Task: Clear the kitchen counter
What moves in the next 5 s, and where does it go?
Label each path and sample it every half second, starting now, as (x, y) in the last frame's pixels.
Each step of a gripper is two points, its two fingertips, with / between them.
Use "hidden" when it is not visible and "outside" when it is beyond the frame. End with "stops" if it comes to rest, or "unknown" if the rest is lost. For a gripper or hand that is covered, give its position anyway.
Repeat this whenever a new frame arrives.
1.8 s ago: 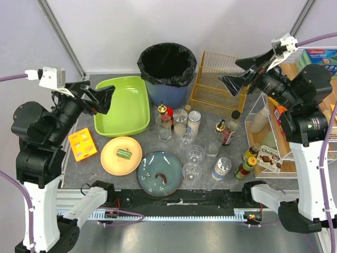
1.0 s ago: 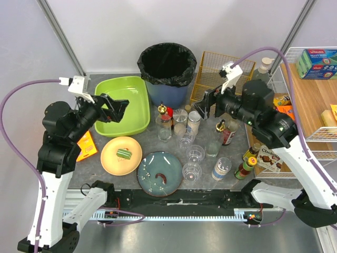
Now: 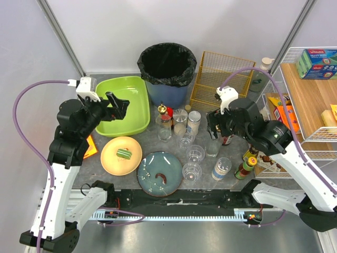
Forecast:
clear glass bottle with gold spout: (215, 141) (215, 141) (215, 141) (215, 139) (215, 127) (212, 104) (217, 77) (218, 57) (212, 52) (210, 50) (209, 49)
robot's left gripper: (110, 100)/(128, 100) (108, 101)/(127, 101) (108, 101)/(126, 101) (107, 102)/(125, 101) (105, 102)/(124, 102) (103, 101)/(122, 100) (102, 99)/(121, 98) (104, 96)/(123, 95) (102, 94)/(122, 92) (105, 90)/(124, 88) (105, 85)/(124, 83)
robot's right gripper: (207, 128)/(224, 120) (211, 131)/(223, 127) (212, 129)/(224, 125) (215, 130)/(222, 127) (216, 109)/(225, 107) (211, 76)/(221, 74) (206, 39)/(215, 37) (219, 26)/(228, 25) (215, 18)/(224, 18) (216, 14)/(224, 14) (213, 14)/(222, 14)

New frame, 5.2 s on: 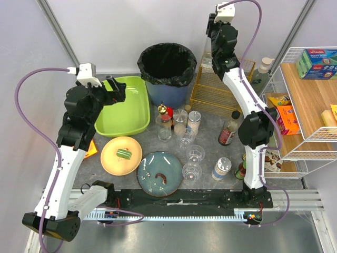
clear glass bottle with gold spout: (208, 50) (207, 68) (208, 69) stops
red-label sauce bottle with black cap: (229, 129) (229, 129) (229, 129) (229, 129) (229, 129) (229, 129) (229, 129) (229, 129) (229, 129) (228, 106) (227, 78)
robot's left gripper: (105, 85)/(124, 83) (111, 85)/(130, 84) (114, 84)/(132, 84) (115, 84)/(133, 84) (114, 88)/(132, 88) (118, 91)/(134, 92) (118, 95)/(134, 95) (116, 96)/(132, 96) (115, 96)/(131, 96) (114, 97)/(130, 97) (112, 97)/(127, 96)
robot's right gripper: (212, 17)/(220, 17) (207, 42)/(214, 41) (208, 46)/(215, 45) (207, 35)/(225, 34) (224, 37)/(247, 35) (234, 89)/(255, 87) (228, 114)/(246, 113) (229, 116)/(241, 116) (230, 115)/(237, 115) (232, 87)/(239, 86) (231, 51)/(239, 51)

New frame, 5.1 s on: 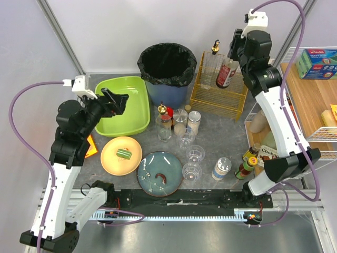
red-label sauce bottle with black cap: (227, 70) (227, 52) (226, 58) (225, 64) (223, 71) stops
robot's left gripper: (111, 96)/(127, 94) (112, 91)/(128, 90) (117, 89)/(133, 87) (117, 88)/(133, 87) (118, 88)/(133, 87) (117, 88)/(133, 87) (117, 89)/(133, 87) (116, 95)/(134, 94) (111, 98)/(128, 97) (108, 100)/(126, 99) (107, 101)/(125, 99)
robot's right gripper: (233, 43)/(241, 43) (236, 18)/(245, 19) (242, 20)/(250, 21) (236, 27)/(243, 27) (230, 46)/(236, 47) (227, 52)/(233, 53) (230, 35)/(247, 38) (217, 48)/(237, 41) (169, 118)/(178, 103) (160, 117)/(172, 103) (156, 114)/(167, 104)

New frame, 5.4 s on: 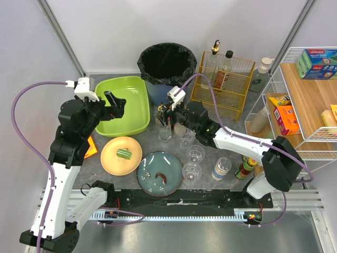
clear glass bottle with gold spout: (164, 125) (164, 125) (166, 114) (181, 95) hidden hidden hidden hidden hidden hidden hidden
robot's left gripper: (106, 101)/(124, 99) (104, 100)/(123, 99) (102, 100)/(121, 99) (102, 100)/(121, 99) (106, 100)/(125, 99) (107, 99)/(126, 98) (106, 87)/(125, 85) (107, 82)/(126, 81) stops
robot's right gripper: (155, 114)/(165, 105) (157, 113)/(161, 108) (154, 98)/(160, 94) (170, 70)/(177, 67) (216, 56)/(224, 55) (246, 29)/(255, 31) (255, 16)/(263, 19) (260, 18)/(267, 20) (258, 23)/(264, 26) (248, 48)/(254, 50) (250, 53)/(255, 56)

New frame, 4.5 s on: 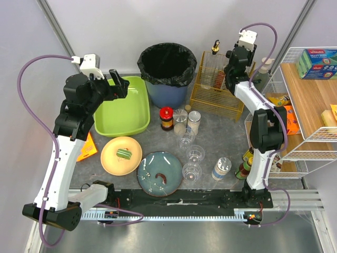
robot's left gripper: (109, 82)/(128, 81) (109, 82)/(128, 81) (108, 82)/(127, 81) (108, 83)/(127, 82) (108, 84)/(127, 83) (115, 87)/(134, 89) (127, 97)/(142, 101) (128, 99)/(143, 102) (125, 101)/(141, 103) stops
robot's right gripper: (248, 48)/(254, 50) (250, 53)/(255, 55) (248, 57)/(254, 60) (249, 46)/(258, 51) (245, 37)/(262, 45) (220, 46)/(239, 43) (188, 108)/(200, 97) (190, 122)/(202, 111) (179, 123)/(190, 112) (176, 123)/(186, 113) (177, 122)/(186, 114)

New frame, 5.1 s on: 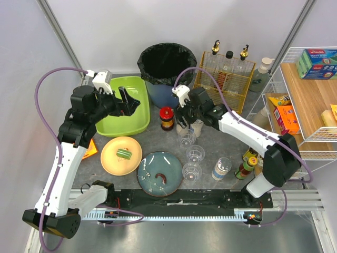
wide spice jar with silver lid: (182, 121) (187, 91) (212, 81) (210, 78) (207, 75) hidden hidden hidden (209, 86) stops
robot's left gripper: (123, 100)/(139, 102) (123, 101)/(139, 102) (123, 101)/(139, 102) (122, 101)/(138, 102) (121, 101)/(138, 102) (121, 101)/(138, 102) (121, 102)/(137, 102) (121, 102)/(138, 102) (122, 102)/(138, 103) (124, 99)/(140, 100) (123, 93)/(139, 93)
robot's right gripper: (178, 121)/(187, 112) (183, 86)/(197, 78) (207, 69)/(223, 67) (207, 61)/(222, 62) (206, 61)/(220, 64) (206, 72)/(219, 74) (203, 77)/(216, 80) (202, 71)/(219, 74) (198, 82)/(216, 81) (186, 118)/(201, 111) (190, 122)/(205, 115)

